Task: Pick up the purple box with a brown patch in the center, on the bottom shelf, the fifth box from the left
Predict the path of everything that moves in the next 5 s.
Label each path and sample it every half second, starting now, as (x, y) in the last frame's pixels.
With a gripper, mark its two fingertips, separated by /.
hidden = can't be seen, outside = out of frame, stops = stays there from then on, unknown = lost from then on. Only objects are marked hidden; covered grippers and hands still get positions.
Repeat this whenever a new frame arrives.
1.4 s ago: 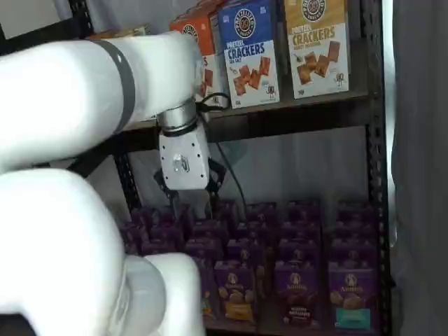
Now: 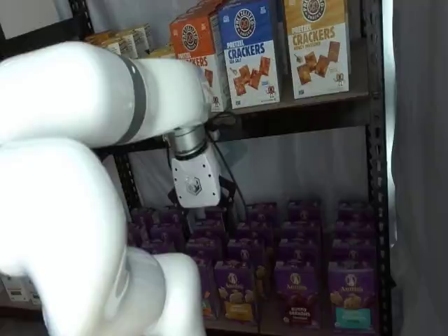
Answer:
gripper: (194, 226)/(227, 224) (200, 237)/(232, 236) (204, 243)/(235, 241) (212, 249)/(244, 248) (216, 256)/(248, 256) (220, 261)/(251, 262) (226, 263)/(256, 264) (232, 265)/(262, 265) (236, 269)/(265, 269) (240, 273)/(269, 273) (247, 275)/(275, 275)

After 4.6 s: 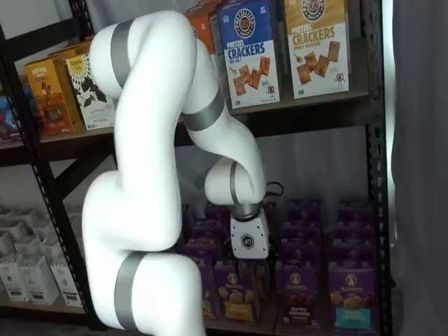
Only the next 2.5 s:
gripper: (242, 273)/(271, 273) (248, 275)/(276, 275) (253, 273)/(281, 273) (258, 271)/(285, 270) (262, 269)/(289, 269) (268, 265)/(294, 265)

